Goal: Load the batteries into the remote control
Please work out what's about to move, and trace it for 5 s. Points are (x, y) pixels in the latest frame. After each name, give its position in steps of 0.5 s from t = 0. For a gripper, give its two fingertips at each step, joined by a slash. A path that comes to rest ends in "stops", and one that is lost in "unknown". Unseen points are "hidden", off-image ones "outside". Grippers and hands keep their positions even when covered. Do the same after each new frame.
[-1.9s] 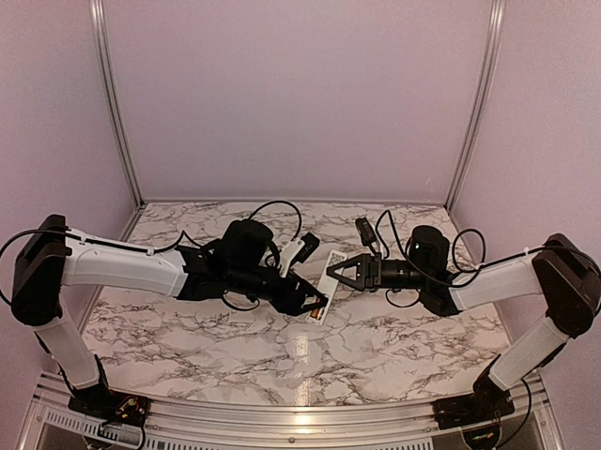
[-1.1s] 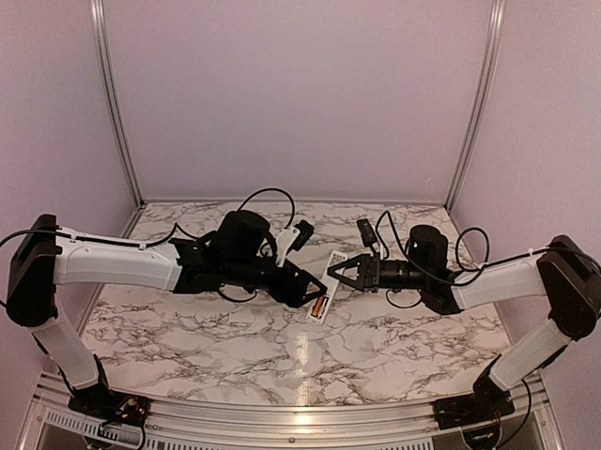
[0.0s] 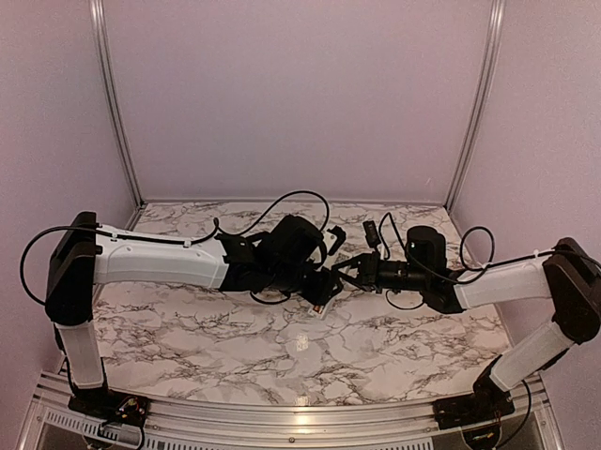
white remote control: (332, 286) (309, 305) (302, 330) (301, 339) stops
white battery cover: (241, 318) (241, 318) (241, 318) (241, 318) (241, 318) (241, 318) (241, 318) (254, 318) (277, 326) (284, 334) (281, 334)
orange battery: (320, 304) (292, 318) (284, 334) hidden (284, 338) stops
black and orange battery: (324, 305) (294, 320) (285, 337) hidden (285, 343) stops
left gripper: (329, 299)/(340, 287) (309, 315)/(310, 302) (303, 340)/(303, 326) (299, 352)/(299, 333) (258, 330)/(255, 315) (239, 321)/(236, 308) (241, 324)/(239, 313) (249, 327)/(247, 317) (271, 329)/(269, 321) (280, 335)/(280, 327) (276, 322)/(280, 317)
right gripper: (332, 270)/(333, 266) (356, 254)/(357, 250) (372, 248)/(374, 243) (376, 249)/(377, 244) (371, 253)/(372, 247) (367, 256)/(369, 250) (366, 259)/(368, 253) (366, 260)/(367, 255) (363, 266)/(365, 261) (364, 270)/(365, 265) (363, 273)/(364, 268)

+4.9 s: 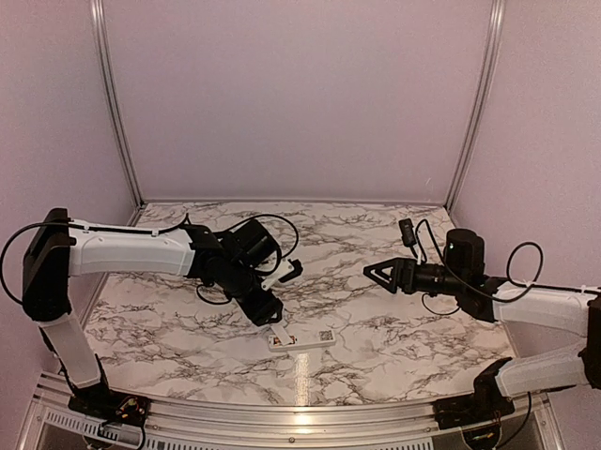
white battery cover: (281, 334) (283, 335) (285, 336) (287, 337) (289, 338) (289, 338) (289, 338) (290, 338) (290, 337) (292, 306) (286, 279)
left gripper: (276, 322)/(280, 317) (278, 323)/(281, 318) (280, 324)/(282, 320) (282, 325)/(283, 321) (283, 326)/(284, 322) (281, 325)/(285, 320) (282, 327)/(288, 321) (287, 329)/(291, 323) (290, 326)/(291, 321) (292, 291)/(292, 288) (288, 267)/(288, 262)
right gripper: (363, 273)/(364, 268) (362, 273)/(363, 268) (362, 272)/(363, 268) (361, 272)/(362, 267) (360, 272)/(361, 267) (360, 272)/(361, 267) (359, 270)/(361, 265) (359, 269)/(360, 264) (359, 269)/(360, 264) (354, 268)/(355, 264) (329, 263)/(330, 257)

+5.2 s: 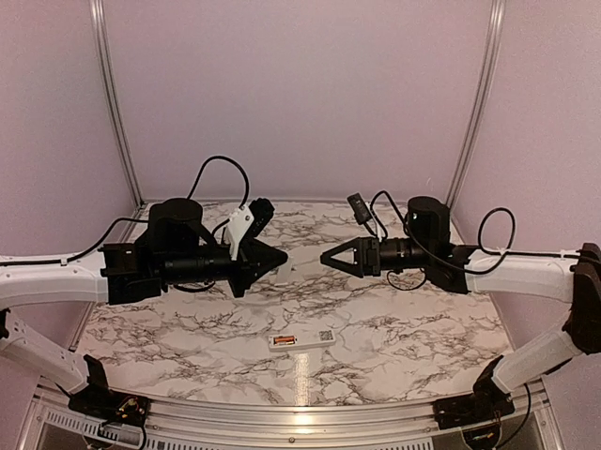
white battery cover: (284, 271) hidden hidden (239, 264) (240, 265) (240, 267) (240, 269) (240, 270) (240, 271) (242, 271) (245, 270)
left gripper: (286, 260)/(286, 255) (272, 264)/(270, 260) (258, 268)/(254, 265) (257, 271)/(252, 269) (258, 274)/(254, 271) (259, 276)/(254, 273) (260, 279)/(255, 276) (260, 279)/(255, 277) (260, 280)/(255, 277) (260, 285)/(255, 276) (259, 291)/(254, 273)
right gripper: (320, 261)/(321, 255) (312, 254)/(312, 246) (303, 248)/(303, 236) (285, 245)/(285, 232) (263, 248)/(263, 235) (257, 256)/(257, 246) (252, 264)/(252, 257) (251, 268)/(251, 263) (252, 269)/(252, 265) (254, 270)/(254, 267) (258, 272)/(258, 269)

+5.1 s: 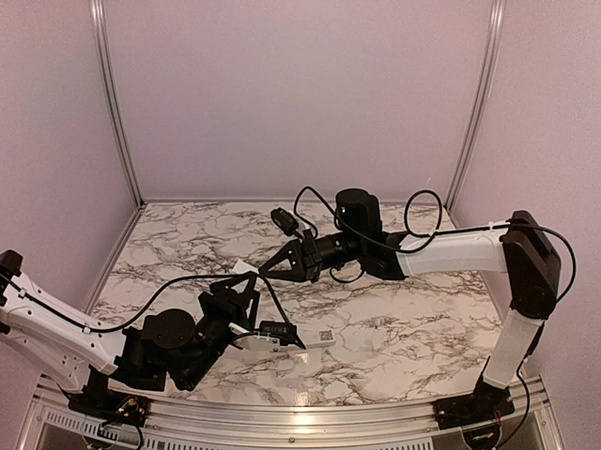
white battery cover: (246, 270) (281, 281) (289, 293) (289, 296) hidden hidden hidden (280, 336) (276, 334) (276, 335) (283, 338)
left gripper: (259, 292)/(254, 273) (246, 288)/(230, 248) (243, 299)/(224, 252) (249, 317)/(232, 270) (259, 329)/(248, 287) (269, 341)/(265, 305) (268, 342)/(267, 313) (265, 341)/(266, 321) (269, 338)/(268, 322) (275, 338)/(272, 326) (275, 345)/(274, 334)
right gripper: (258, 273)/(258, 270) (290, 283)/(290, 279) (299, 295)/(297, 291) (298, 301)/(297, 297) (293, 314)/(292, 309) (288, 326)/(287, 322) (287, 330)/(286, 326) (287, 333)/(285, 328) (297, 314)/(295, 309) (317, 287)/(315, 282) (327, 287)/(326, 283)

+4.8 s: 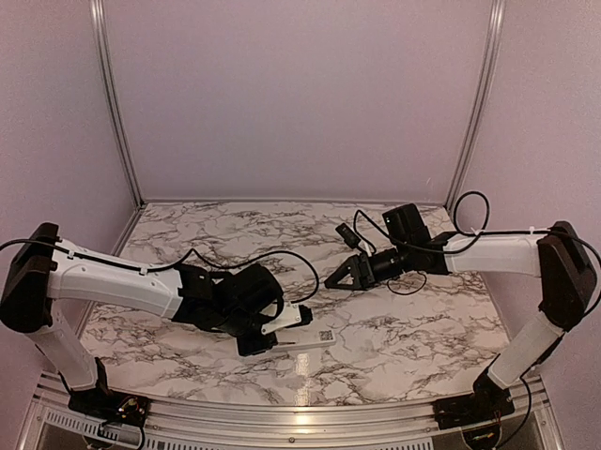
left gripper: (275, 345)/(273, 334) (275, 344)/(274, 335) (277, 344)/(276, 335) (278, 346)/(277, 337) (279, 347)/(277, 338) (268, 317)/(267, 311) (252, 304)/(253, 300) (246, 294)/(246, 290) (246, 300)/(246, 296) (246, 308)/(246, 305) (261, 319)/(261, 315)
right gripper: (326, 288)/(324, 283) (330, 287)/(328, 282) (331, 287)/(329, 282) (330, 286)/(328, 281) (330, 286)/(328, 281) (324, 294)/(322, 288) (312, 302)/(317, 286) (306, 344)/(311, 322) (305, 349)/(310, 329) (305, 352)/(309, 333) (302, 353)/(309, 334)

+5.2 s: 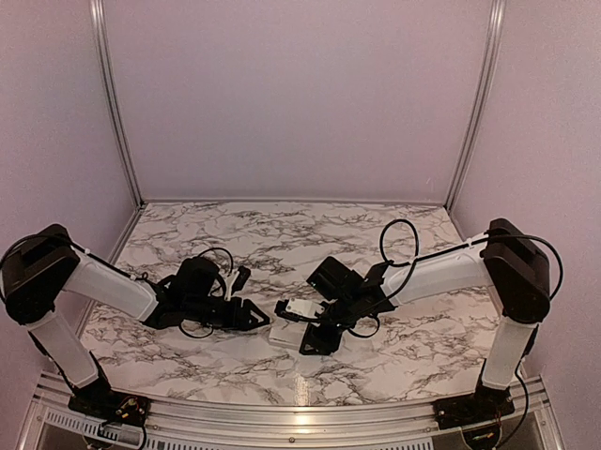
left gripper: (269, 323)/(269, 319) (279, 327)/(279, 323) (278, 329)/(278, 325) (278, 333)/(279, 330) (277, 334)/(278, 330) (281, 331)/(281, 327) (286, 327)/(287, 323) (285, 330)/(286, 325) (282, 336)/(283, 332) stops

